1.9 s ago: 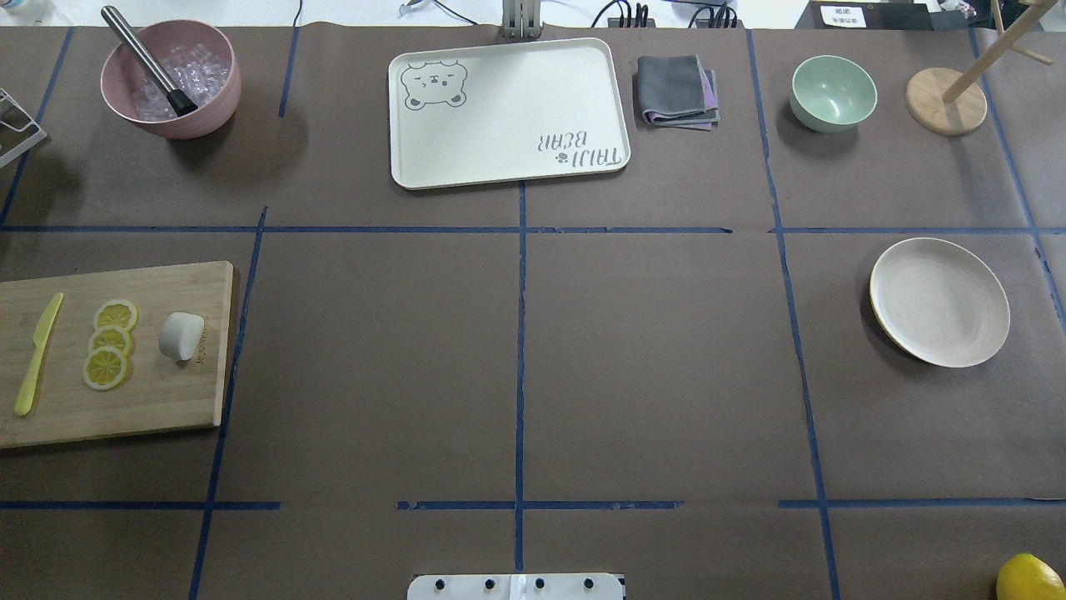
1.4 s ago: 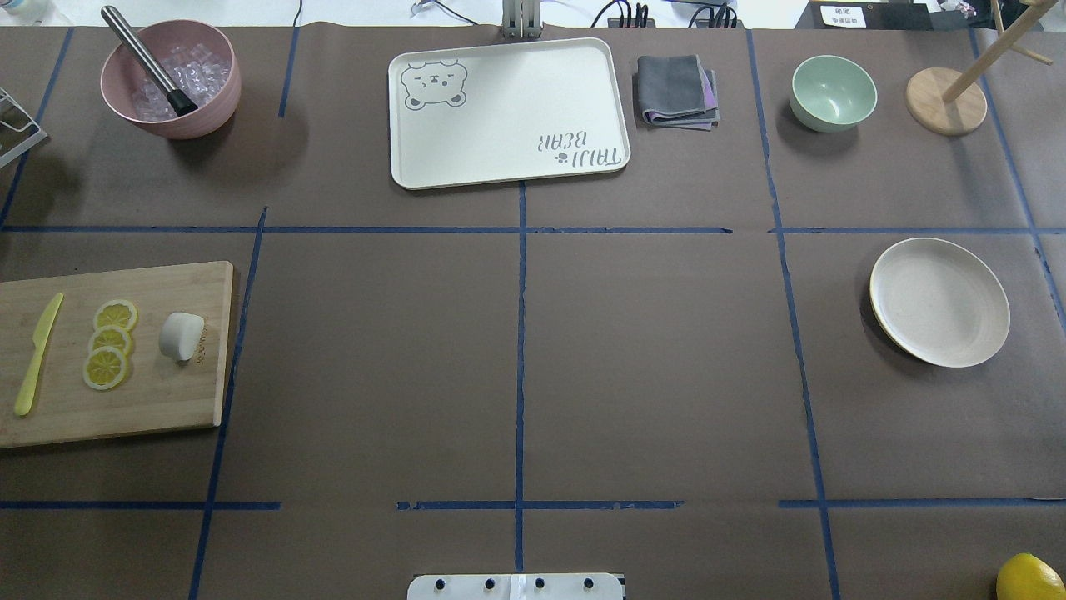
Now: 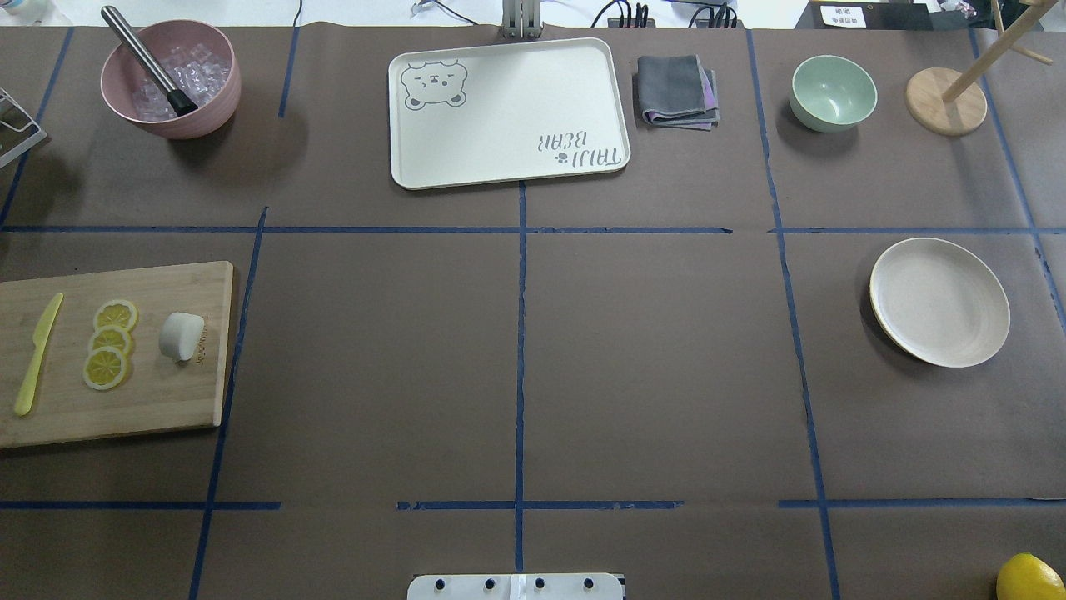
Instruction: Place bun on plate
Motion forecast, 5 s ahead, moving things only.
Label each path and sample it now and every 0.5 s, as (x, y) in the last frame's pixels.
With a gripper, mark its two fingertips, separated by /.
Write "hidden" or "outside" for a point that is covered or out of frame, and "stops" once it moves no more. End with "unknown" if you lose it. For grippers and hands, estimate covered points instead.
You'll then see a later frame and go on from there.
cream round plate: (939, 302) (939, 302) (939, 302) (939, 302) (939, 302) (939, 302) (939, 302) (939, 302) (928, 298) (790, 286) (648, 273)
robot's right gripper: outside outside (1060, 251)/outside (1011, 274)/outside (990, 288)/(1045, 290) (975, 301)/(1030, 303) (978, 306)/(1030, 308) (985, 309)/(1018, 311) (984, 302)/(990, 303) (934, 264)/(937, 265) (756, 254)/(759, 255)

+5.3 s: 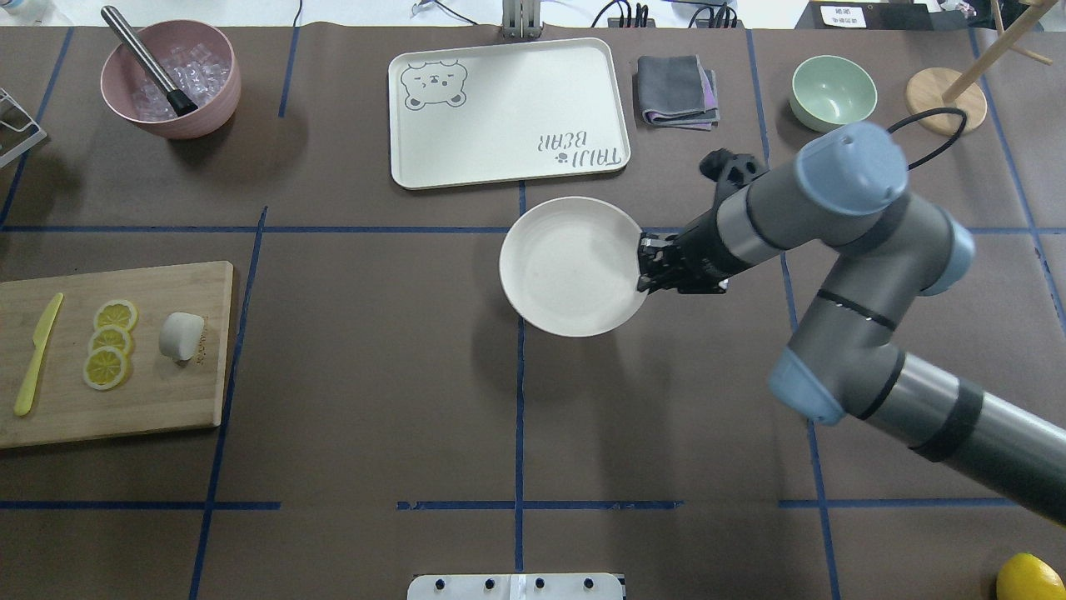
cream round plate: (573, 267) (552, 289) (530, 312) (520, 323) stops
white bun: (182, 335) (182, 335) (182, 335) (182, 335) (182, 335) (182, 335) (182, 335) (181, 338) (207, 332) (333, 324) (501, 328)
robot's left gripper: outside outside outside outside/(29, 278) (123, 296)/(183, 306) (161, 325)/(219, 338) (156, 330)/(214, 343) (167, 333)/(210, 343) (210, 328)/(216, 329) (359, 328)/(367, 328) (501, 331)/(510, 331)
robot's right gripper: (651, 283)/(653, 284) (586, 330)/(588, 331) (580, 333)/(591, 337) (647, 254)/(699, 282) (814, 249)/(871, 267) (840, 257)/(898, 271) (840, 257)/(898, 271) stops

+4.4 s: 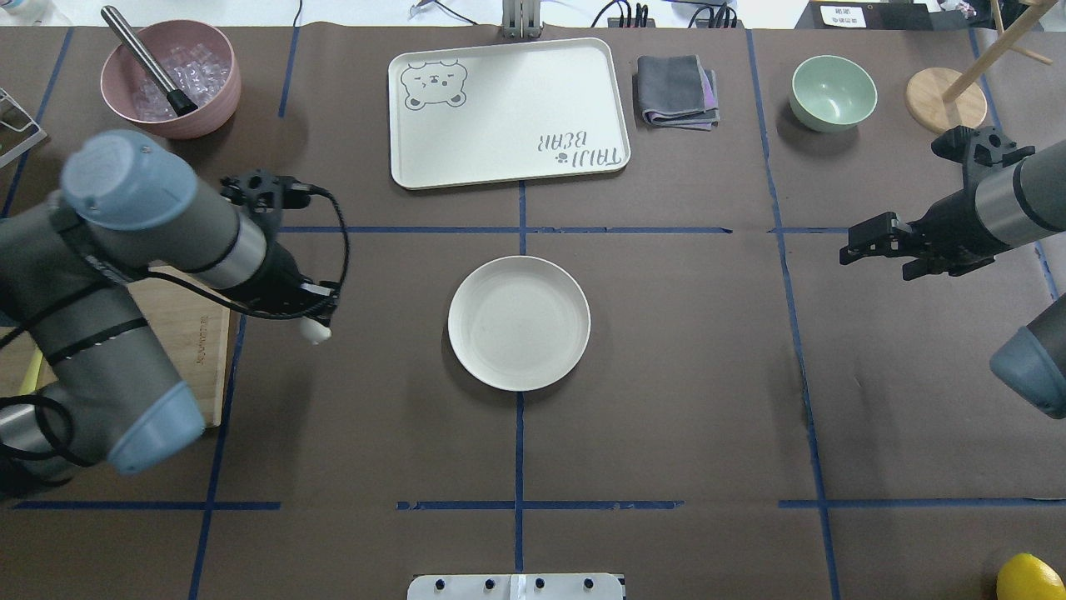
white bun: (310, 323) (481, 328) (512, 331) (506, 337) stops
robot's left gripper: (331, 320)/(339, 321) (493, 333)/(501, 333) (516, 337)/(529, 336) (499, 339)/(542, 338) (489, 337)/(544, 335) (368, 295)/(435, 297) (120, 239)/(188, 262) outside outside outside outside
robot's right gripper: (843, 259)/(901, 273) (847, 262)/(905, 276) (846, 263)/(904, 278) (846, 264)/(903, 279) (845, 265)/(903, 280) (856, 263)/(914, 277) (1005, 244)/outside outside outside outside outside

